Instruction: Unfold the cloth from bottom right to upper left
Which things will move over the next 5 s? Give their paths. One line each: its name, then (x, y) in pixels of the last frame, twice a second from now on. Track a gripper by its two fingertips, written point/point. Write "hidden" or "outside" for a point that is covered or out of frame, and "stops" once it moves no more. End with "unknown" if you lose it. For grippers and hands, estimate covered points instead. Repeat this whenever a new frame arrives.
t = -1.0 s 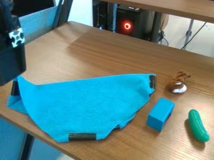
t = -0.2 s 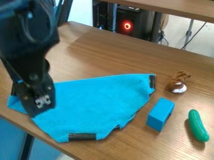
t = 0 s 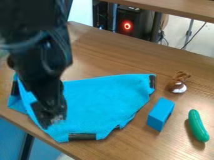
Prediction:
blue cloth with black taped corners: (81, 103) (81, 103) (81, 103) (81, 103) (81, 103) (81, 105) (81, 104) (81, 101) (81, 99) (81, 96) (81, 94)
black robot gripper: (45, 128)/(37, 109) (60, 142)/(55, 127) (74, 152)/(71, 138) (85, 155)/(81, 138) (94, 153)/(89, 138) (89, 141)/(86, 135) (82, 117)/(79, 114) (84, 93)/(81, 91) (86, 68)/(82, 67) (84, 61)/(80, 60) (81, 53)/(78, 52)

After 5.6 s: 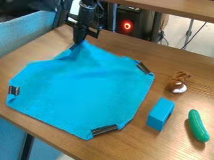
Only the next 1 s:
blue cloth with black taped corners: (81, 91) (80, 88) (80, 86)
black robot gripper: (79, 44)/(76, 43) (79, 45)/(73, 43) (76, 42)/(63, 38)

